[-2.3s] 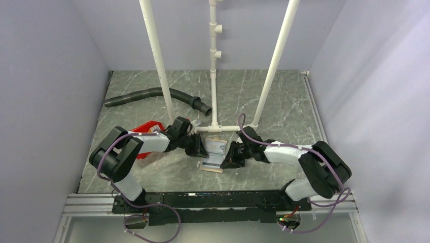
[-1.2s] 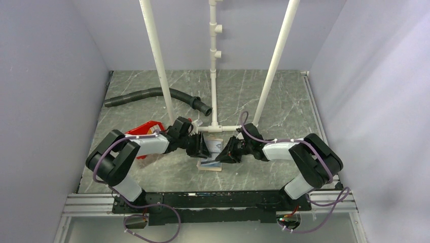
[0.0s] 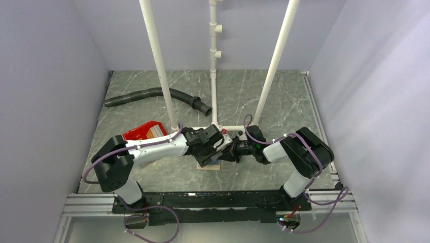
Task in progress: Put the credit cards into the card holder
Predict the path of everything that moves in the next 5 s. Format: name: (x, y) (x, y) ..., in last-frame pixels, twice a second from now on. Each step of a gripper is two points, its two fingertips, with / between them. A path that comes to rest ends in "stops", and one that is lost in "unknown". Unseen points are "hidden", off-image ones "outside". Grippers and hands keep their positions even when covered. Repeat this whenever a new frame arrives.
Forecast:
robot's left gripper: (199, 152)/(205, 162) (201, 155)/(204, 161) (202, 145)/(204, 149) (194, 126)/(205, 134) (141, 134)/(160, 128) (141, 140)/(153, 128) (148, 137)/(158, 125) (153, 133)/(158, 126) (150, 138)/(160, 126) (156, 133)/(162, 125) (159, 130)/(161, 128)
robot's right gripper: (215, 156)/(216, 157) (215, 156)/(216, 157) (225, 148)/(233, 156) (230, 149)/(240, 147) (218, 144)/(227, 140) stops

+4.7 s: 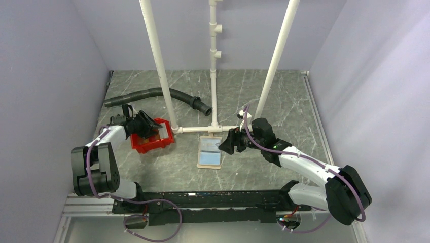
gold credit card with black stripe: (143, 139) (144, 139) (144, 139) (144, 138) (144, 138) (144, 137) (146, 131) (148, 123) (193, 147) (206, 163) (209, 165)
robot's left gripper: (157, 131)/(161, 126) (159, 130)/(160, 129) (157, 130)/(157, 130) (153, 134)/(162, 125) (159, 132)/(164, 128) (160, 130)/(162, 128) (157, 131)/(157, 130) (146, 121)/(146, 121) (197, 150)/(197, 150) (206, 159)/(206, 159) (208, 161)/(208, 161)
robot's right gripper: (219, 147)/(228, 142) (219, 147)/(228, 142) (219, 147)/(228, 142) (219, 147)/(228, 143) (219, 147)/(228, 143) (219, 147)/(228, 143) (219, 147)/(228, 143) (219, 148)/(228, 144) (212, 155)/(218, 152) (215, 163)/(216, 162) (215, 165)/(215, 165)

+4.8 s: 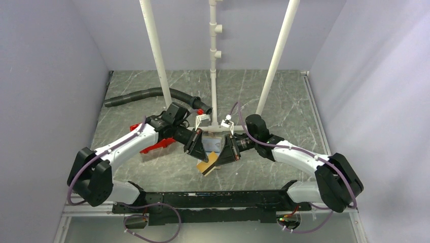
gold credit card with black stripe: (208, 164) (213, 166) (219, 154) (232, 152) (227, 151) (223, 151) (220, 151) stops
robot's left gripper: (208, 161)/(208, 161) (200, 146)/(205, 147) (193, 152)/(199, 151) (197, 155)/(203, 154) (197, 145)/(201, 144) (205, 156)/(207, 155) (199, 155)/(206, 152) (202, 157)/(206, 155) (204, 160)/(206, 159) stops
robot's right gripper: (215, 164)/(215, 164) (218, 168)/(218, 168) (222, 157)/(222, 157) (234, 155)/(234, 156) (230, 154)/(230, 154) (224, 154)/(225, 154) (221, 155)/(221, 155) stops

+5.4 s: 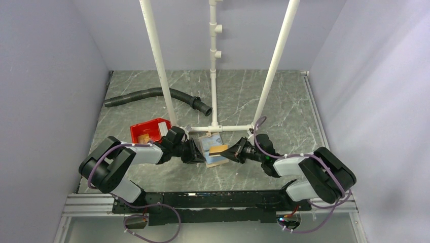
robot's left gripper: (203, 161)/(205, 160) (203, 161)/(205, 160) (203, 161)/(204, 160) (203, 161)/(204, 160) (199, 162)/(201, 161) (203, 145)/(207, 144) (205, 145)/(209, 144) (201, 140)/(207, 139) (201, 141)/(205, 140) stops

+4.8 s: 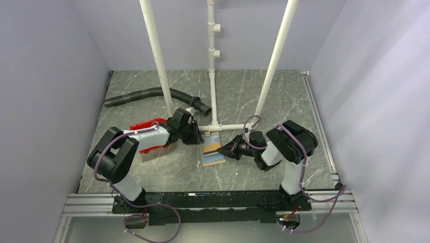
gold credit card with black stripe: (212, 149) (213, 150) (215, 153) (219, 156) (222, 157) (223, 154) (224, 152) (221, 152) (217, 152) stops
robot's left gripper: (200, 142)/(204, 141) (200, 145)/(203, 144) (199, 144)/(204, 143) (201, 143)/(205, 142) (203, 151)/(207, 150) stops
robot's right gripper: (217, 150)/(217, 150) (219, 152)/(219, 153) (219, 153)/(219, 154) (224, 157)/(224, 157) (226, 157)/(226, 157) (229, 150)/(229, 150) (229, 153)/(229, 153) (226, 152)/(226, 152) (221, 153)/(221, 153) stops

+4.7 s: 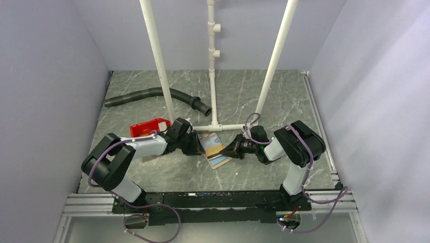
tan card holder with blue sleeves: (215, 151) (215, 151) (214, 150) (215, 150) (215, 149) (213, 146) (212, 143) stops
gold credit card with black stripe: (215, 152) (214, 151) (214, 151) (213, 149) (212, 146) (209, 143) (206, 140) (206, 140) (206, 140) hidden hidden
robot's left gripper: (201, 153)/(205, 152) (199, 150)/(205, 148) (202, 142)/(206, 141) (202, 142)/(206, 141) (202, 142)/(205, 142) (202, 143)/(205, 142) (199, 137)/(206, 136) (195, 139)/(202, 139) (199, 140)/(201, 139) (204, 144)/(206, 144) (197, 145)/(204, 143)
robot's right gripper: (220, 153)/(220, 153) (219, 151)/(219, 151) (219, 150)/(219, 151) (217, 145)/(220, 148) (219, 151)/(221, 153) (213, 147)/(214, 147) (220, 143)/(228, 144) (225, 145)/(233, 150) (219, 142)/(226, 148) (212, 139)/(219, 144) (209, 142)/(215, 143)

